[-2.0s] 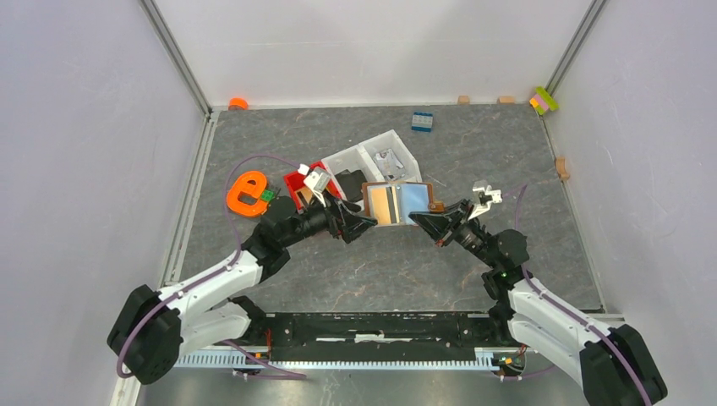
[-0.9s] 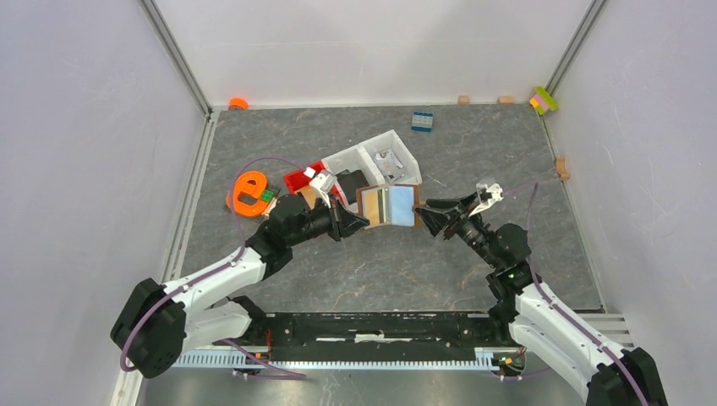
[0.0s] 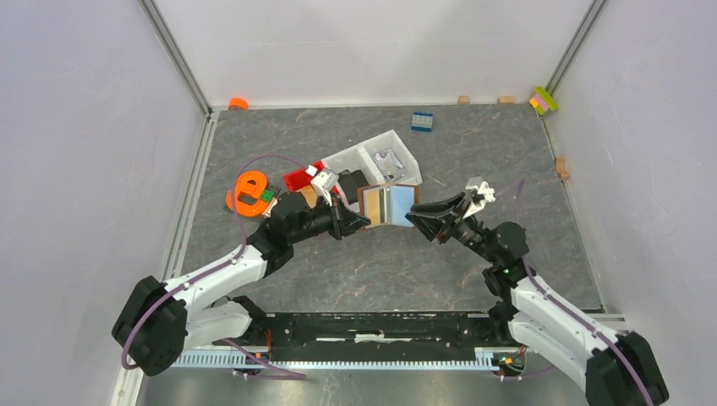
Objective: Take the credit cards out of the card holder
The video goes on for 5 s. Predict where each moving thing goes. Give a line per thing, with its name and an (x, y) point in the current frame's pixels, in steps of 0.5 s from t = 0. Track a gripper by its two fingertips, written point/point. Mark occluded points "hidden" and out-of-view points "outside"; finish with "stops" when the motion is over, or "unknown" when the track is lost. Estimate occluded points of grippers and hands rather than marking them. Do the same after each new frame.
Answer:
brown leather card holder: (389, 205) (399, 210) (407, 217) (409, 219) (409, 220) (405, 217) (403, 223) (400, 239) (397, 247) stops
robot's left gripper: (369, 219)/(369, 219) (375, 222)/(375, 222) (382, 230)/(382, 230) (384, 233)/(384, 233) (384, 234)/(384, 234) (383, 234)/(383, 234) (385, 236)/(385, 236) (383, 228)/(383, 228) (363, 222)/(381, 227) (336, 211)/(360, 212) (362, 233)/(386, 234)
robot's right gripper: (407, 213)/(411, 206) (401, 217)/(403, 213) (411, 209)/(413, 205) (407, 212)/(408, 208) (405, 213)/(406, 209) (398, 215)/(400, 212) (399, 210)/(399, 210) (395, 216)/(395, 216) (400, 218)/(412, 215) (417, 212)/(442, 213) (421, 218)/(446, 219)

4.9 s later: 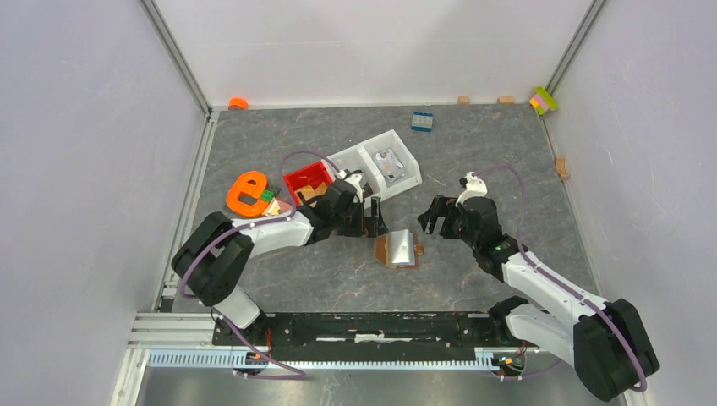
brown leather card holder: (397, 247) (394, 248) (391, 243) (388, 234) (388, 233) (389, 231) (388, 232) (387, 233) (385, 235) stops
robot's left gripper: (362, 230)/(386, 231) (378, 240)/(386, 242) (372, 234)/(372, 234) (370, 230)/(370, 230) (373, 231)/(373, 231) (366, 226)/(380, 228) (372, 237)/(389, 241) (374, 236)/(394, 240) (373, 235)/(390, 237) (376, 235)/(379, 236) (376, 234)/(379, 235)
robot's right gripper: (421, 217)/(446, 219) (418, 221)/(441, 221) (410, 228)/(429, 227) (403, 239)/(417, 237) (402, 235)/(402, 235) (403, 234)/(403, 234) (402, 235)/(402, 235) (399, 237)/(399, 237) (397, 239)/(397, 239) (398, 239)/(400, 238) (392, 238)/(405, 234)

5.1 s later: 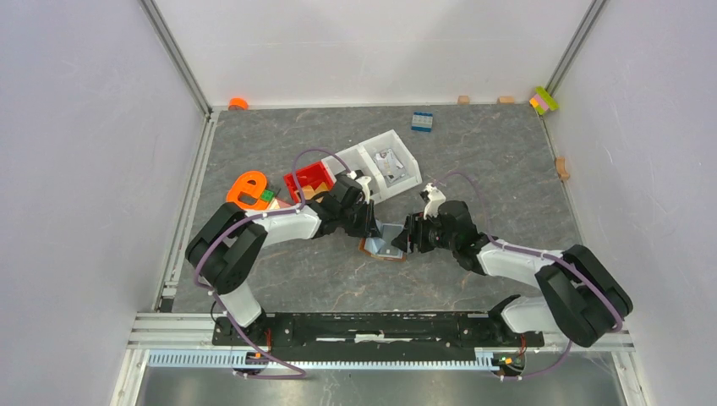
brown leather card holder: (384, 240) (381, 234) (382, 228) (385, 225) (387, 225) (388, 222) (394, 217) (391, 219) stops
robot's left gripper: (377, 234)/(379, 235) (376, 234)/(376, 234) (376, 220)/(376, 220) (375, 216)/(381, 220) (367, 215)/(380, 220) (371, 217)/(378, 219) (345, 211)/(362, 211) (359, 210)/(365, 212) (379, 223)/(383, 225) (386, 224)/(389, 227) (374, 219)/(379, 221)
robot's right gripper: (392, 242)/(407, 238) (390, 242)/(405, 239) (392, 234)/(409, 226) (399, 229)/(400, 228) (400, 231)/(401, 230) (402, 228)/(403, 228) (407, 225)/(408, 225) (413, 226)/(415, 226) (400, 228)/(401, 227) stops

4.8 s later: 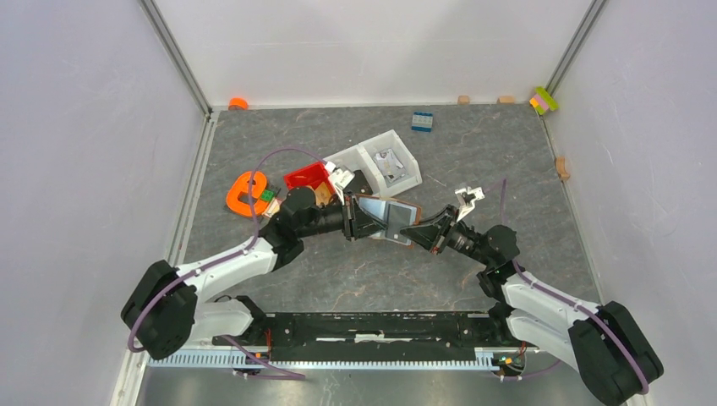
robot's left gripper: (386, 223)/(387, 225) (347, 210)/(371, 215) (377, 227)/(379, 229) stops

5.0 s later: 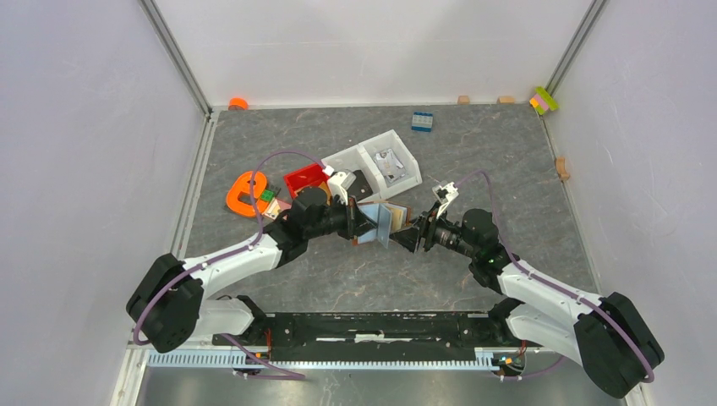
brown leather card holder: (381, 224) (381, 224) (384, 226) (388, 231) (392, 230) (397, 230) (401, 230) (403, 228) (403, 226) (400, 224) (398, 222)
robot's left gripper: (376, 224)/(376, 224) (374, 223)/(374, 223) (380, 228)/(380, 228) (385, 233)/(385, 233) (381, 230)/(397, 239) (389, 235)/(407, 247) (391, 237)/(409, 250) (391, 238)/(401, 245) (386, 230)/(388, 232) (384, 226)/(384, 226) (382, 227)/(382, 227)
robot's right gripper: (390, 233)/(401, 225) (392, 233)/(404, 226) (392, 235)/(403, 227) (391, 237)/(396, 233) (400, 233)/(401, 232) (401, 232)/(403, 232) (404, 232)/(406, 232) (404, 231)/(406, 231) (405, 229)/(407, 229) (404, 225)/(406, 224) (399, 226)/(400, 225)

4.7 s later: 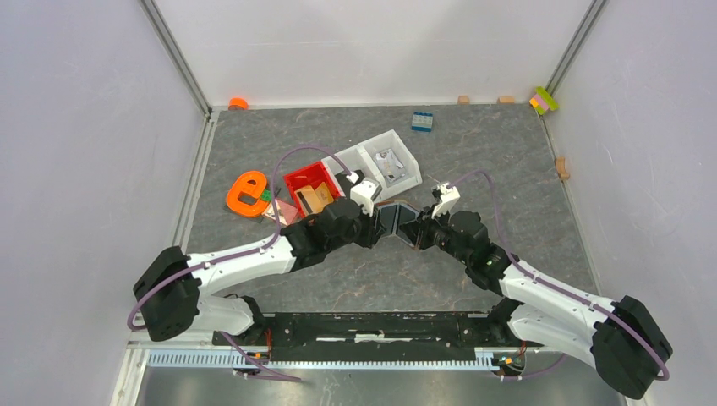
brown leather card holder: (398, 222) (398, 221) (396, 221) (397, 224) (401, 227) (401, 222) (403, 220) (408, 221) (411, 223) stops
robot's left gripper: (379, 225)/(384, 227) (381, 228)/(381, 228) (379, 226)/(379, 226) (386, 233)/(386, 233) (392, 238)/(392, 238) (382, 225)/(382, 225) (391, 234)/(391, 234) (395, 231)/(395, 231) (397, 233)/(397, 233) (398, 237)/(398, 237) (399, 239)/(399, 239)
robot's right gripper: (401, 225)/(403, 224) (400, 225)/(408, 222) (412, 220)/(423, 215) (403, 227)/(406, 225) (401, 227)/(404, 223) (404, 223)/(408, 218) (401, 226)/(404, 223) (402, 227)/(403, 225) (406, 227)/(406, 227) stops

